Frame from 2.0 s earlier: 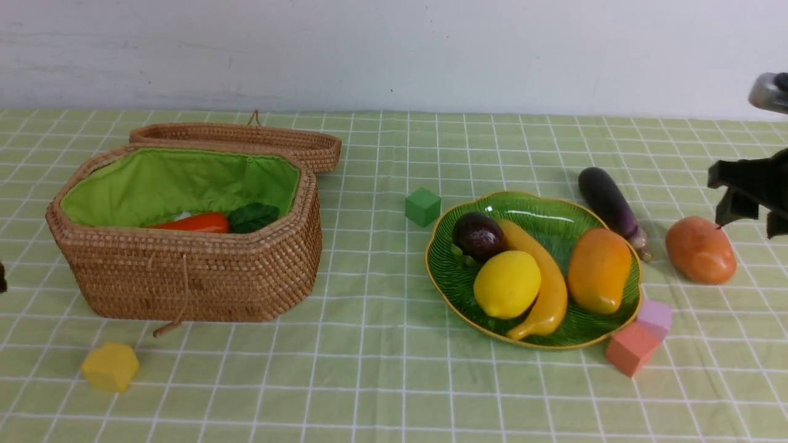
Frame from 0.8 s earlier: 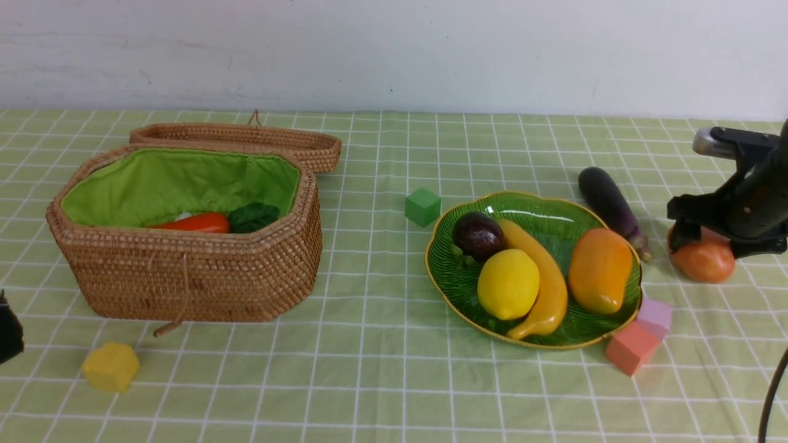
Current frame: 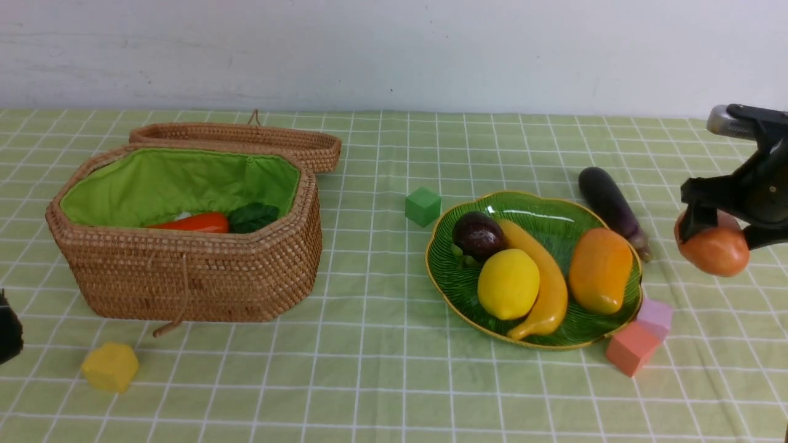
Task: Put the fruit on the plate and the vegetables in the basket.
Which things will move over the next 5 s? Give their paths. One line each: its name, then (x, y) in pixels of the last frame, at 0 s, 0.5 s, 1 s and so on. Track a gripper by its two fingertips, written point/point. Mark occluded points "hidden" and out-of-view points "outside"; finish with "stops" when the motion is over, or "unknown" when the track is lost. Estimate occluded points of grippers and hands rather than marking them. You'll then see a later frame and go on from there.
orange-brown potato: (712, 242) (403, 111) (237, 150) (236, 200) (244, 210) stops
purple eggplant: (612, 208) (612, 208) (612, 208) (612, 208) (612, 208) (612, 208) (612, 208) (615, 209) (613, 189) (581, 113) (425, 83)
robot's left gripper: (8, 312)/(12, 321) outside outside outside outside outside outside outside outside outside outside
robot's right gripper: (681, 234)/(737, 242) (375, 109)/(427, 104) (182, 153)/(237, 134) (189, 144)/(245, 118) (496, 57)/(499, 55) (641, 157)/(659, 156) (590, 199)/(629, 204) (592, 210)/(628, 214) (600, 206)/(628, 209) (550, 108)/(582, 106) (398, 95)/(431, 88)

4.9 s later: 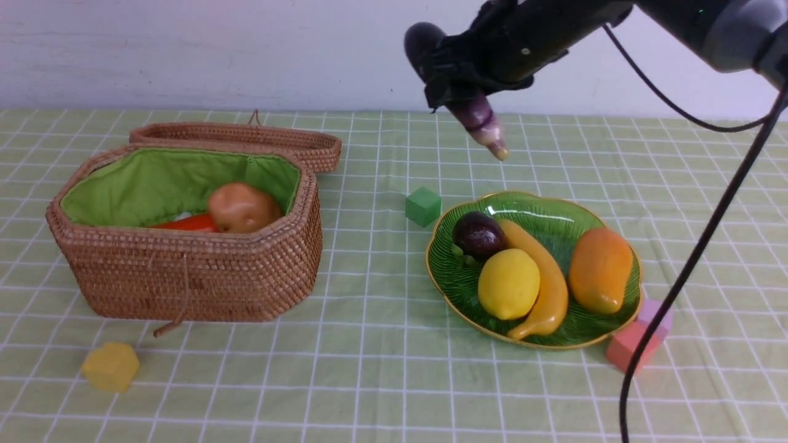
purple eggplant: (453, 85) (312, 75) (193, 88) (168, 197) hidden hidden hidden hidden hidden hidden hidden
robot's left gripper: outside outside outside outside outside outside (13, 363)/(20, 368) (36, 379)/(44, 385) stops
robot's right gripper: (432, 95)/(464, 89) (264, 59)/(302, 50) (180, 100)/(216, 84) (145, 151)/(207, 118) (321, 98)/(327, 94) (569, 177)/(572, 175) (768, 442)/(773, 440) outside outside outside outside

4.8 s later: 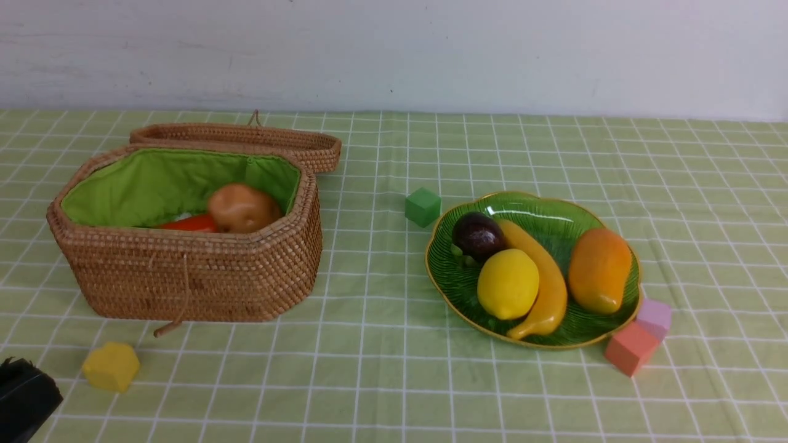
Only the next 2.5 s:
robot's left gripper: (36, 379)/(46, 387) (35, 378)/(47, 387) (36, 383)/(49, 392) outside outside outside

